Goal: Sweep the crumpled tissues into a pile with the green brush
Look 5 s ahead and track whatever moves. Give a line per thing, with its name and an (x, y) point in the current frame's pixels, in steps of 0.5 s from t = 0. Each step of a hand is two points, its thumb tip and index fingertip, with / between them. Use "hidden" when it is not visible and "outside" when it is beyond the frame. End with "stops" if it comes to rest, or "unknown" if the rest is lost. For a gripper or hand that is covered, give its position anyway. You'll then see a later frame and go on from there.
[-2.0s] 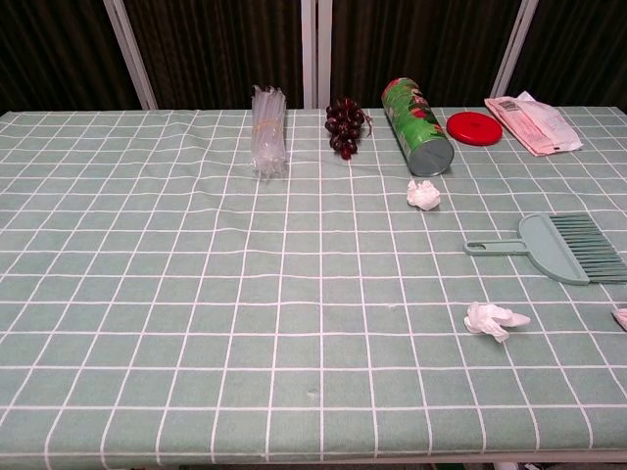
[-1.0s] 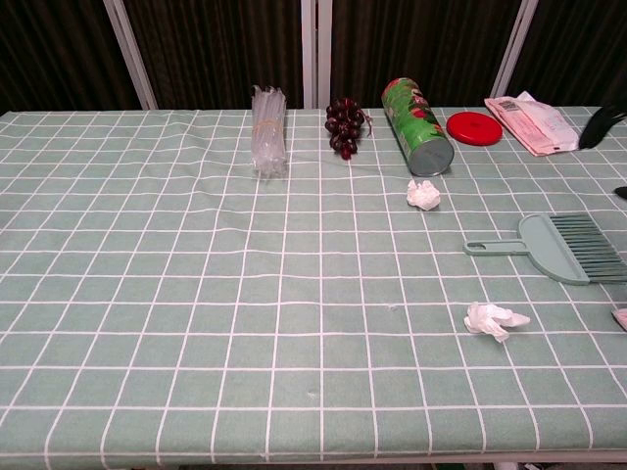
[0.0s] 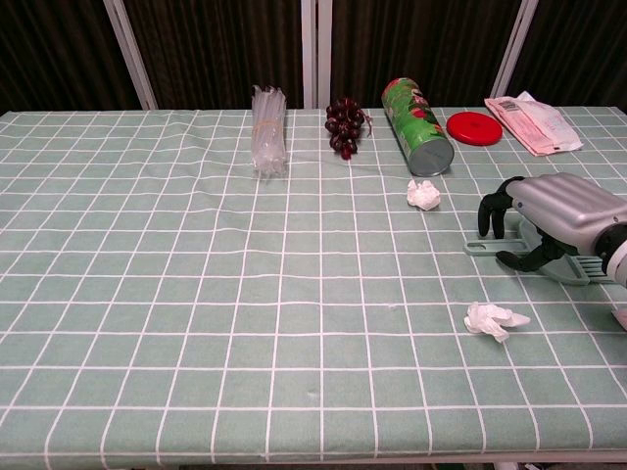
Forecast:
green brush: (555, 249) (555, 249) (562, 239) (520, 175) (484, 214) (545, 283) (607, 269) (570, 309) (460, 252) (480, 201) hidden
crumpled white tissue: (494, 320) (494, 320) (494, 320) (494, 320) (494, 320) (517, 311) (552, 338) (554, 341) (463, 299) (458, 293) (458, 293)
robot hand: (497, 255)/(483, 234) (495, 258)/(480, 239) (503, 244)/(488, 223) (474, 146)/(463, 129) (450, 153)/(436, 151) (506, 237)/(483, 231) (573, 253)/(556, 238) (524, 286)/(512, 264) (417, 227)/(412, 204) (451, 158)/(443, 143) outside

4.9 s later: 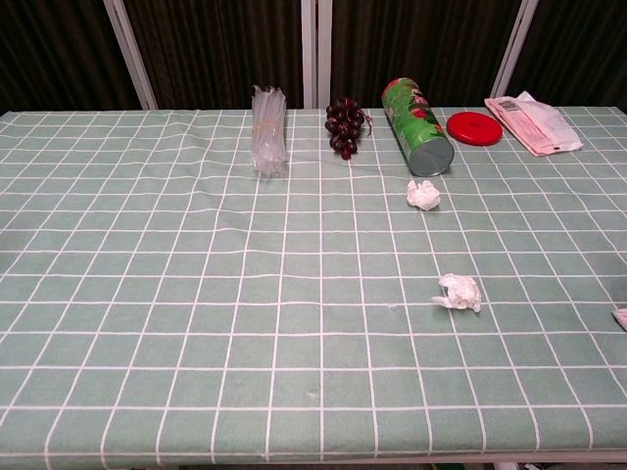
green brush: hidden hidden hidden (481, 204) (452, 152) (406, 159) (396, 182) (419, 182) (431, 167) (404, 185) (423, 205)
crumpled white tissue: (458, 293) (458, 293) (455, 292) (450, 291) stops
crumpled white tissue: (423, 195) (423, 195) (423, 195) (423, 195) (423, 195) (424, 195) (428, 196) (431, 199) (424, 200) (418, 209) (414, 232)
crumpled white tissue: (622, 319) (622, 319) (538, 303) (480, 283) (465, 268) stops
robot hand: outside outside outside (443, 157)/(437, 143) (409, 110)/(400, 99) (355, 128)/(346, 123) (343, 153)/(336, 148) (370, 152)/(359, 149) (386, 136)/(372, 134) (353, 160)/(343, 155) (374, 178)/(361, 179)

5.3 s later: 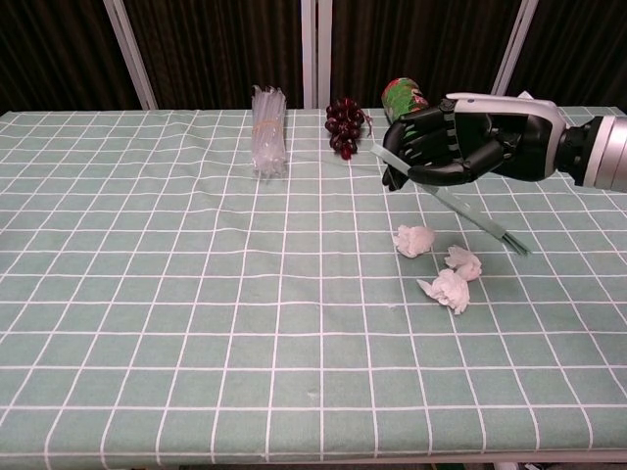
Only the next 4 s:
green brush: (455, 203) (404, 213) (410, 215) (456, 207) (453, 255) (383, 259) (393, 230) (496, 193) (533, 220)
crumpled white tissue: (447, 291) (447, 291) (447, 291) (447, 291) (447, 291) (390, 292) (380, 285) stops
crumpled white tissue: (413, 241) (410, 249) (398, 267) (394, 267) (394, 267) (354, 264) (336, 262) stops
crumpled white tissue: (463, 263) (463, 263) (463, 263) (463, 263) hidden hidden (384, 260) stops
robot hand: (409, 172)/(388, 177) (353, 182)/(342, 184) (359, 180)/(345, 185) (410, 178)/(393, 177) (406, 235)/(397, 228) (331, 233)/(325, 224) (341, 207)/(333, 196) (437, 183)/(426, 168) (477, 221)/(465, 207)

